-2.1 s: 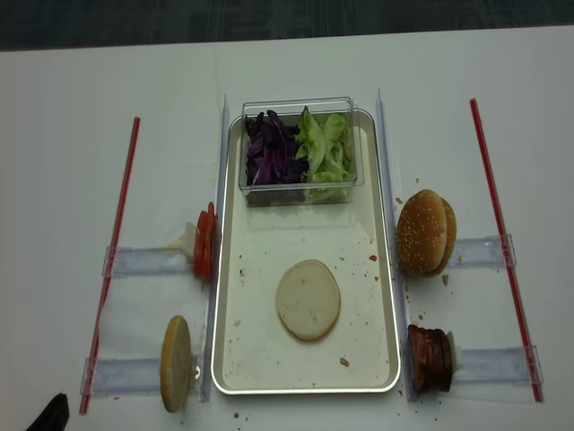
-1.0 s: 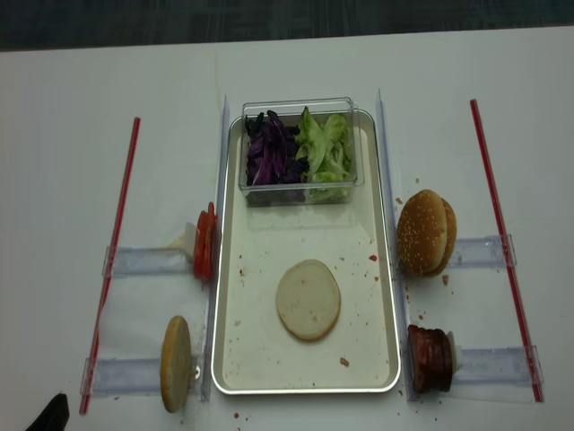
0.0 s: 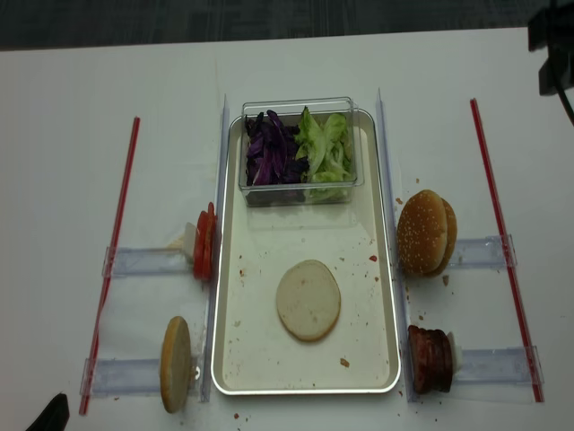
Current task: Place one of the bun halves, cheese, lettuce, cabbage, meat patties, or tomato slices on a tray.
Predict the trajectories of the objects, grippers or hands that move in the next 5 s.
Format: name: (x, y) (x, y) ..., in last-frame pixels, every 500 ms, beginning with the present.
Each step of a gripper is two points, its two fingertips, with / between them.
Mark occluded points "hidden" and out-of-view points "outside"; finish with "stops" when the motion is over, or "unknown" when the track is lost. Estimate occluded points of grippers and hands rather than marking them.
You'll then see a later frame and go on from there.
right gripper: outside (483, 24)/(512, 25) (477, 31)/(505, 32) (467, 42)/(493, 44) (458, 55)/(485, 58) (386, 78)/(420, 77) (319, 108)/(357, 102) (299, 139)/(335, 133) (299, 154)/(334, 150) (299, 160)/(330, 156) (307, 160)/(321, 158)

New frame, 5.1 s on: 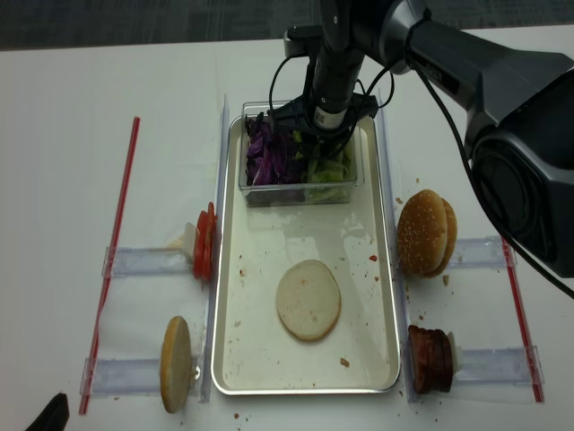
green lettuce leaf: (310, 149) (308, 137) (305, 115) (306, 143) (308, 188) (311, 232) (310, 253) (308, 266) (307, 278) (310, 279) (313, 278)
right gripper: (309, 160)/(318, 159) (313, 149)/(318, 149) (310, 129)/(315, 128) (311, 158)/(316, 157) (313, 202)/(319, 201) (316, 247)/(321, 245) (315, 269)/(320, 267) (312, 283)/(317, 281) (309, 297)/(314, 294) (301, 290)/(322, 278) (293, 281)/(330, 258)

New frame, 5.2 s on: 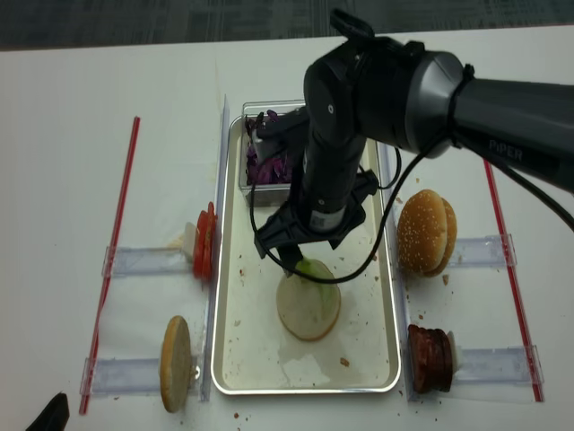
right gripper: (289, 277)/(335, 249) (278, 219)/(322, 191) (293, 177)/(344, 159) (357, 146)/(408, 135) (421, 115)/(473, 112) (440, 102)/(489, 99) (458, 86)/(502, 83) (480, 83)/(522, 80) outside outside outside

